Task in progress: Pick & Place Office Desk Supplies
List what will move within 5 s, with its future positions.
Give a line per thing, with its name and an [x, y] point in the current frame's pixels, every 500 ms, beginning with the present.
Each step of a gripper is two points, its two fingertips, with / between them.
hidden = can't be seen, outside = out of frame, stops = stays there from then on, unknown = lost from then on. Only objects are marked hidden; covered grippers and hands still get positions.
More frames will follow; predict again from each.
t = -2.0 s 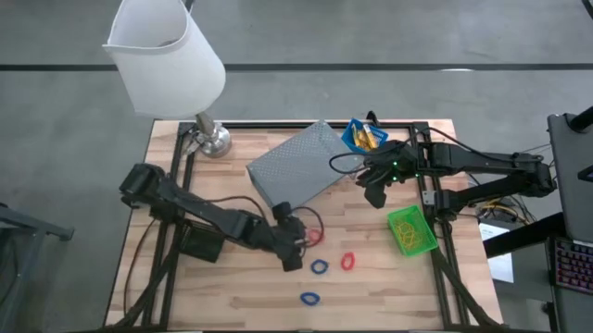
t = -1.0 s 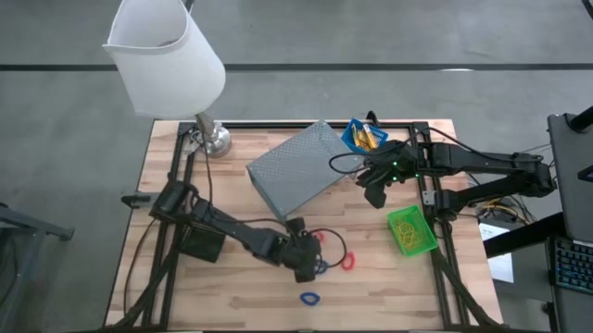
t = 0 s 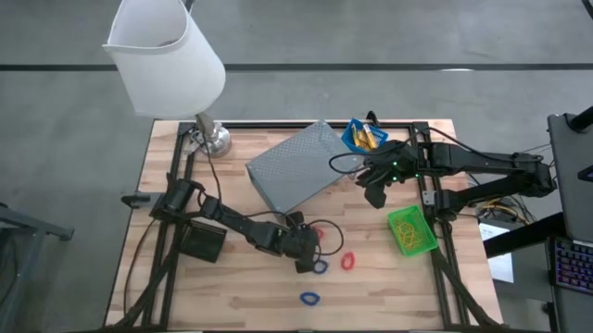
red hair tie: [315, 236] [315, 236] [315, 236] hidden hidden hidden hidden hidden hidden [311, 236] [290, 240]
robot's left gripper: [313, 234]/[315, 245] [314, 235]/[316, 246] [316, 233]/[318, 244] [317, 231]/[319, 241] [314, 233]/[317, 243] [313, 235]/[315, 242] [313, 236]/[314, 239] [314, 236]/[314, 238] [317, 238]/[318, 240] [313, 238]/[313, 240] [291, 243]/[292, 244]

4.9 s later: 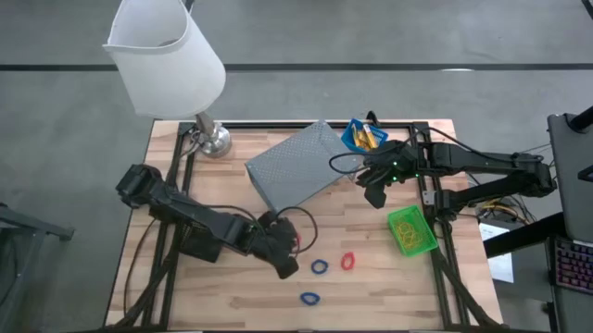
red hair tie: [296, 240] [269, 240] [246, 238] hidden hidden hidden hidden hidden hidden hidden hidden
robot's left gripper: [296, 242]/[296, 243] [266, 243]/[267, 244] [235, 244]/[237, 245] [210, 243]/[212, 243] [205, 242]/[207, 243] [213, 247]/[214, 248] [213, 248]/[216, 249] [211, 248]/[218, 250] [209, 245]/[215, 248] [214, 227]/[221, 230] [242, 221]/[247, 226]

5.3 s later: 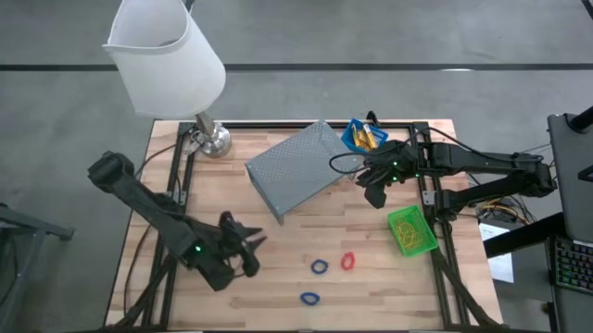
blue hair tie: [320, 266] [320, 266] [320, 266] [320, 266] [320, 266] [319, 267] [316, 268] [314, 267] [312, 265] [310, 264] [299, 250]
robot's left gripper: [263, 229]/[267, 236] [296, 244]/[298, 253] [318, 262]/[318, 272] [321, 266]/[322, 275] [317, 265]/[318, 274] [314, 267]/[315, 275] [310, 270]/[311, 278] [306, 268]/[307, 276] [307, 268]/[307, 269] [310, 260]/[310, 262] [299, 247]/[299, 248]

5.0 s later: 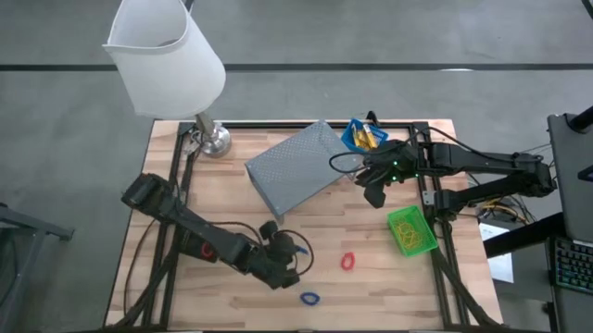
blue hair tie: [299, 250] [274, 244] [236, 240] hidden hidden hidden hidden hidden hidden hidden hidden
robot's left gripper: [299, 247]/[299, 248] [273, 241]/[274, 242] [233, 241]/[234, 242] [201, 237]/[202, 238] [203, 239]/[204, 239] [205, 245]/[206, 245] [206, 244]/[209, 246] [205, 240]/[213, 244] [207, 239]/[215, 243] [252, 232]/[257, 238] [277, 249]/[280, 258]

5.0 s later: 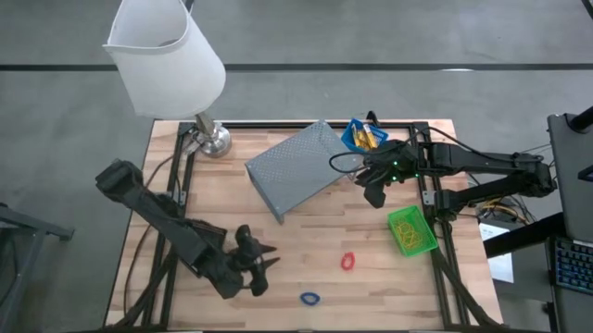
blue hair tie: [309, 298] [309, 298] [309, 298] [309, 298] [310, 298] [310, 298] [310, 295] [311, 292] [307, 290] [297, 281] [277, 261]
robot's left gripper: [277, 249]/[280, 258] [293, 271]/[295, 282] [308, 296]/[307, 307] [313, 292]/[314, 302] [310, 289]/[311, 299] [307, 287]/[309, 297] [306, 288]/[308, 295] [307, 290]/[307, 291] [305, 289]/[305, 289] [296, 279]/[296, 280] [277, 259]/[277, 260]

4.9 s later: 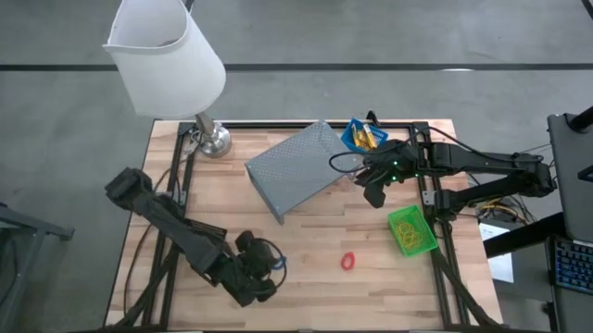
blue hair tie: [279, 263] [268, 254] [259, 256] hidden hidden hidden hidden hidden hidden hidden hidden
robot's left gripper: [277, 260]/[278, 261] [268, 251]/[269, 253] [259, 253]/[260, 255] [215, 234]/[217, 235] [200, 240]/[202, 241] [208, 246]/[210, 247] [209, 250]/[211, 250] [207, 248]/[213, 250] [197, 243]/[205, 244] [209, 225]/[216, 227] [239, 206]/[245, 212]

